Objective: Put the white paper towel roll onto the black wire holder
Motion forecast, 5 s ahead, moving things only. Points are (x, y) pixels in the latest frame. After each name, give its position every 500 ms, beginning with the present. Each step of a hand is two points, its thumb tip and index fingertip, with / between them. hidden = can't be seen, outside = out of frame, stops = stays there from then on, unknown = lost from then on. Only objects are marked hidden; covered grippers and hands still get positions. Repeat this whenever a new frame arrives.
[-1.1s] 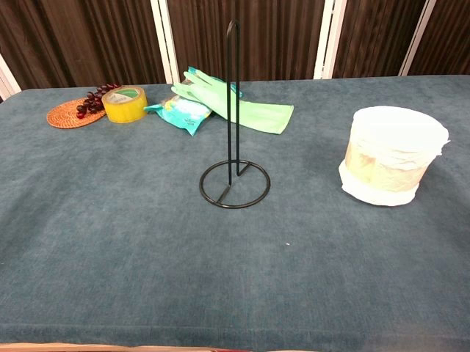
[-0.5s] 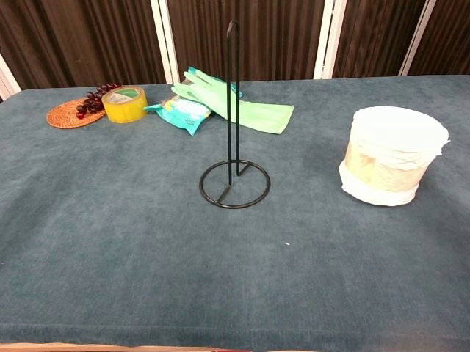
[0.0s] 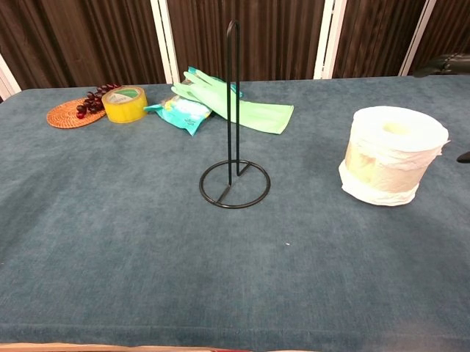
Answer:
white paper towel roll: (391, 155) (391, 155) (391, 155) (391, 157) (385, 120) (348, 12) (286, 0) (252, 6) (254, 56) (240, 154) (236, 155)
five-fingered robot hand: (457, 159)/(414, 75) (417, 158)/(381, 85) (404, 168)/(369, 103) (401, 172)/(371, 117) (397, 127)/(369, 82) (378, 4)/(338, 0) (308, 0)/(278, 0) (267, 6)/(245, 0) (265, 28)/(251, 0) (289, 18)/(261, 0) outside

